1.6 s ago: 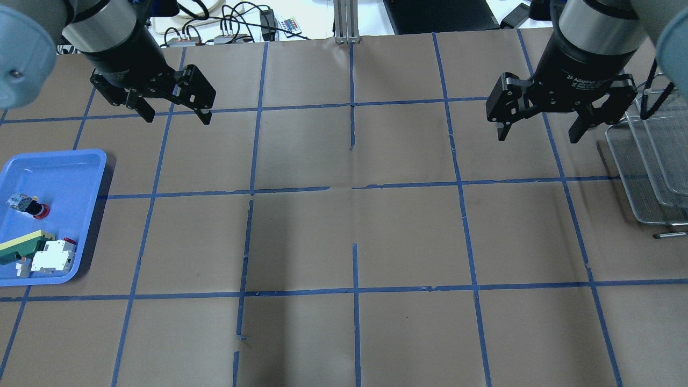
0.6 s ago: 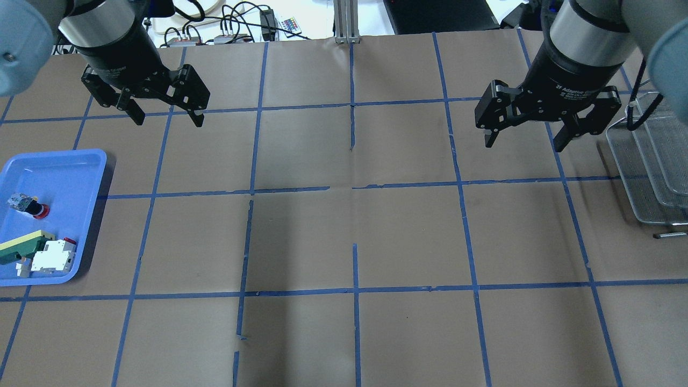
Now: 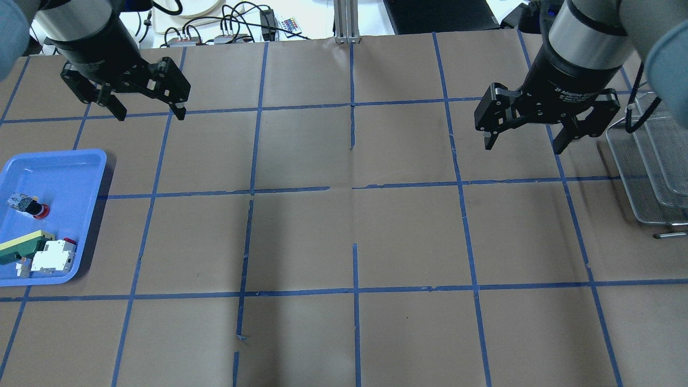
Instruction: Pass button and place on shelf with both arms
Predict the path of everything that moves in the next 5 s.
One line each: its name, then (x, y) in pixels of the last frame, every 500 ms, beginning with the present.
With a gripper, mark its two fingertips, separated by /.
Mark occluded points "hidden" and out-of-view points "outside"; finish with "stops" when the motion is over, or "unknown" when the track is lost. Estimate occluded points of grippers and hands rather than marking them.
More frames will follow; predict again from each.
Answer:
red push button: (29, 205) (29, 205) (29, 205) (29, 205) (29, 205) (29, 205) (29, 205) (22, 202) (52, 185) (127, 167) (226, 155)
robot's left gripper: (125, 118)/(179, 117) (56, 123)/(106, 121) (0, 142)/(38, 149) outside/(16, 174) (9, 184)/(31, 199) (13, 189)/(35, 206) (18, 196)/(35, 208) (19, 198)/(27, 204) (35, 182)/(44, 186) (122, 149)/(129, 148) (248, 141)/(252, 135)
robot's right gripper: (491, 144)/(556, 149) (493, 146)/(557, 150) (493, 145)/(557, 150) (493, 146)/(557, 150) (495, 145)/(559, 149) (495, 146)/(559, 150) (495, 149)/(559, 153) (495, 149)/(559, 154) (493, 143)/(555, 152) (469, 113)/(514, 151) (431, 73)/(450, 129)

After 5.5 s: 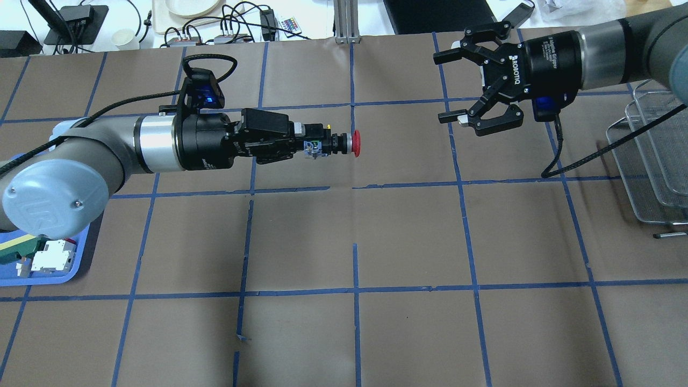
red push button: (331, 142) (350, 131) (354, 128) (354, 124) (354, 124) (354, 125) (354, 125) (354, 125) (354, 125) (353, 127) (352, 131)
robot's left gripper: (324, 140)/(325, 132) (347, 127)/(347, 119) (348, 123)/(348, 116) stops
robot's right gripper: (435, 61)/(439, 117) (428, 75)/(426, 128) (420, 89)/(418, 146) (411, 99)/(410, 157) (390, 102)/(389, 160) (386, 104)/(385, 160) (376, 106)/(376, 163) (373, 107)/(373, 163) (373, 108)/(373, 164) (371, 111)/(372, 164) (365, 124)/(364, 150)

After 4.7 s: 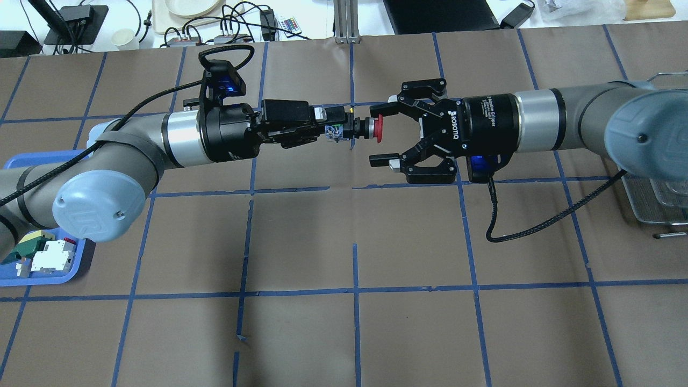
red push button: (353, 129) (352, 133) (362, 130) (374, 126) (418, 123) (535, 122) (647, 121) (659, 120) (672, 119) (685, 118) hidden
robot's left gripper: (349, 121)/(348, 113) (349, 121)/(348, 113) (349, 122)/(348, 114) (343, 125)/(341, 105) (327, 131)/(331, 99) (276, 137)/(294, 110) (201, 135)/(239, 119) (133, 118)/(189, 109) (125, 128)/(183, 122) (118, 118)/(177, 113) (113, 118)/(172, 115)
robot's right gripper: (370, 114)/(370, 161) (365, 124)/(364, 148) (365, 122)/(365, 146) (369, 120)/(369, 145) (420, 109)/(424, 135) (516, 122)/(534, 142) (661, 114)/outside outside outside outside outside

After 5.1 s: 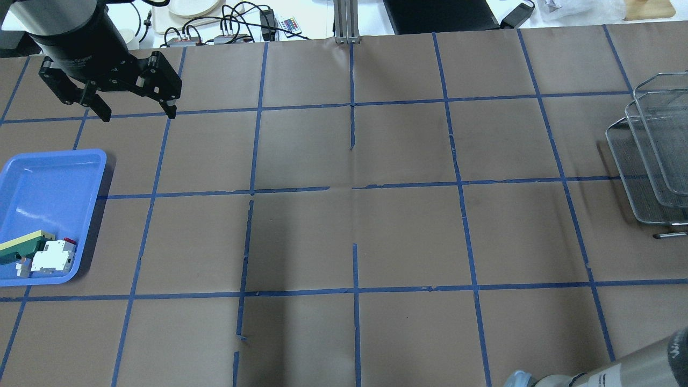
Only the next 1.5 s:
robot's right gripper: outside outside (653, 81)/outside (530, 107)/(594, 106)

